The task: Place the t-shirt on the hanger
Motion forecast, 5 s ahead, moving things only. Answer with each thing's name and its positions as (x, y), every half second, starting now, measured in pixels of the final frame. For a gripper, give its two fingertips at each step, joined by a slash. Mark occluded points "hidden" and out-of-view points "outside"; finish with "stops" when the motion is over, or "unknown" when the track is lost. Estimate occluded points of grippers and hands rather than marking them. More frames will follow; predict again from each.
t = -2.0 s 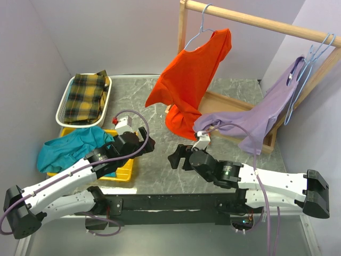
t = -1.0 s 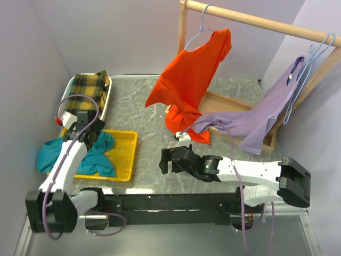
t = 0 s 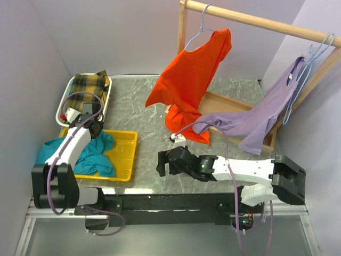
teal t-shirt: (76, 153) (89, 142) (110, 118) (132, 134) (155, 156) (158, 160) (155, 157) (155, 147) (159, 128) (165, 114) (172, 125)
robot's left gripper: (97, 130)/(97, 130) (82, 100)/(82, 100) (86, 61)/(86, 61) (162, 106)/(162, 106) (168, 142)/(179, 143) (153, 158)/(159, 159) (148, 165)/(155, 166) (148, 160)/(148, 160) (151, 116)/(151, 116) (146, 55)/(146, 55) (141, 53)/(141, 53)
robot's right gripper: (158, 168)/(174, 163) (157, 160)/(174, 155) (165, 144)/(183, 140) (183, 137)/(201, 137) (188, 148)/(206, 149) (185, 157)/(201, 157) (185, 161)/(200, 161) (192, 159)/(194, 159) (186, 127)/(186, 127) (216, 75)/(216, 75) (218, 68)/(218, 68)

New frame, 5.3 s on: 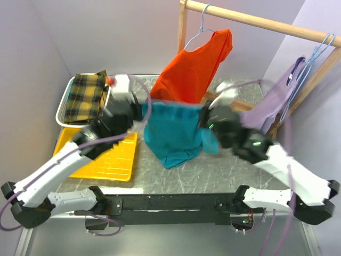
teal t-shirt: (176, 132) (175, 148) stops
light blue wire hanger: (303, 78) (303, 78) (303, 78) (303, 78) (303, 78) (304, 78) (307, 81) (301, 73) (294, 70) (292, 70) (295, 73)
purple t-shirt on its hanger: (259, 111) (259, 111) (259, 111) (259, 111) (259, 111) (259, 111) (259, 111) (256, 110) (251, 109) stops
robot's left gripper: (142, 104)/(142, 104) (141, 135)/(156, 136) (143, 133)/(160, 135) (142, 131)/(158, 136) (139, 129)/(156, 134) (137, 128)/(154, 132) stops
robot's right gripper: (199, 111)/(199, 111) (190, 110)/(205, 111) (261, 84)/(277, 95) (293, 86)/(307, 101) (302, 83)/(313, 98) (300, 84)/(310, 98) (304, 88)/(306, 90) (294, 82)/(294, 82) (281, 75)/(281, 75) (288, 77)/(288, 77) (290, 79)/(290, 79)

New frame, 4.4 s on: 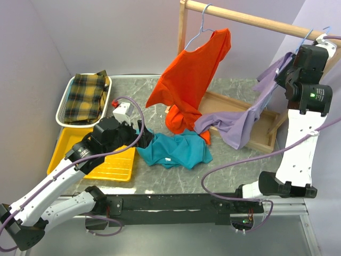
light blue wire hanger: (291, 69) (294, 72) (294, 83) (287, 96) (286, 107) (284, 113) (256, 106) (224, 113) (195, 130) (196, 140) (196, 143)
robot's left gripper: (136, 131)/(153, 135) (136, 131)/(153, 134) (134, 130)/(152, 133) (134, 130)/(151, 133) (134, 131)/(151, 134) (134, 130)/(151, 133) (133, 130)/(150, 133) (131, 124)/(149, 126) (130, 137)/(147, 134) (142, 162)/(155, 160) (140, 163)/(149, 161)
robot's right gripper: (285, 77)/(285, 77) (292, 77)/(292, 77) (281, 95)/(281, 95) (273, 110)/(273, 110) (274, 127)/(274, 127) (283, 135)/(283, 135) (257, 124)/(257, 124) (232, 123)/(232, 123) (204, 139)/(204, 139) (207, 150)/(207, 150) (205, 154)/(205, 154)

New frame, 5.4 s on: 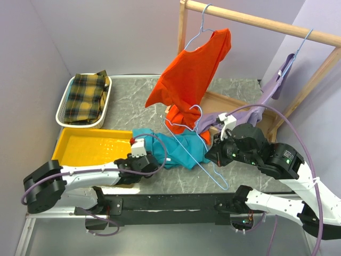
teal t-shirt: (174, 149) (174, 149) (175, 148) (175, 148) (174, 148) (172, 148) (168, 151) (165, 155) stops
light blue wire hanger: (195, 145) (195, 149) (195, 154) (188, 157) (182, 156) (175, 153) (164, 151) (151, 155) (148, 156) stops
robot's left gripper: (141, 166)/(152, 165) (143, 162)/(151, 161) (145, 148)/(145, 148) (150, 134)/(150, 134) (149, 136)/(149, 136) (150, 133)/(150, 133) (152, 133)/(152, 133) (137, 143)/(146, 146) (133, 139)/(144, 143) (141, 136)/(152, 140) (143, 138)/(144, 139)
robot's right gripper: (206, 155)/(206, 155) (206, 156)/(206, 156) (206, 163)/(206, 163) (203, 171)/(203, 171) (194, 168)/(194, 168) (188, 163)/(188, 163) (173, 158)/(173, 158) (159, 162)/(159, 162) (155, 163)/(155, 163) (153, 163)/(153, 163) (153, 163)/(156, 159)

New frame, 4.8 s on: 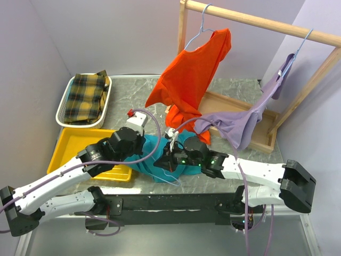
teal t-shirt: (163, 156) (163, 156) (159, 153) stops
light blue wire hanger: (149, 158) (146, 156) (143, 151) (142, 149) (142, 149) (141, 149) (137, 146) (135, 145) (135, 145) (136, 146) (141, 141)
robot's left gripper: (144, 139)/(144, 139) (140, 136)/(140, 136) (136, 130)/(136, 130) (135, 128)/(136, 128) (135, 128)/(135, 128) (134, 128)/(135, 128) (127, 126)/(127, 126) (123, 126)/(124, 126) (123, 126)/(124, 126) (125, 125)/(126, 125) (141, 126)/(142, 126)
robot's right gripper: (154, 164)/(154, 164) (167, 150)/(175, 144) (171, 167)/(178, 164) (146, 174)/(157, 168) (150, 176)/(160, 172) (164, 171)/(164, 171) (174, 166)/(174, 166) (179, 161)/(179, 161) (183, 159)/(183, 159) (168, 155)/(168, 155) (162, 137)/(162, 137)

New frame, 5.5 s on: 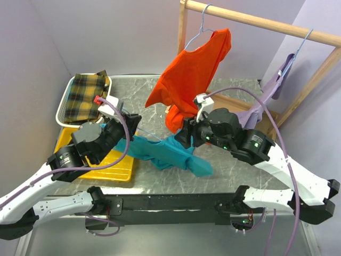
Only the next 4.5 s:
teal t-shirt: (159, 151) (162, 154) (163, 155) (163, 155) (164, 157) (165, 155) (171, 153) (192, 147) (204, 141) (206, 135)
light blue wire hanger: (145, 138) (147, 141) (149, 143) (149, 143) (152, 142) (159, 138) (168, 135) (201, 124) (221, 115) (231, 103)
robot's left gripper: (140, 116)/(141, 116) (146, 118)/(147, 118) (149, 121)/(150, 121) (149, 122)/(150, 122) (141, 117)/(157, 126) (138, 115)/(156, 127) (135, 111)/(154, 123) (134, 111)/(154, 118) (144, 111)/(163, 116) (146, 116)/(165, 120)
robot's right gripper: (175, 137)/(186, 131) (177, 154)/(188, 142) (170, 164)/(179, 152) (174, 163)/(174, 163) (178, 166)/(178, 166) (183, 166)/(183, 166) (191, 167)/(191, 167) (216, 161)/(216, 161) (228, 158)/(228, 158) (225, 140)/(225, 140)

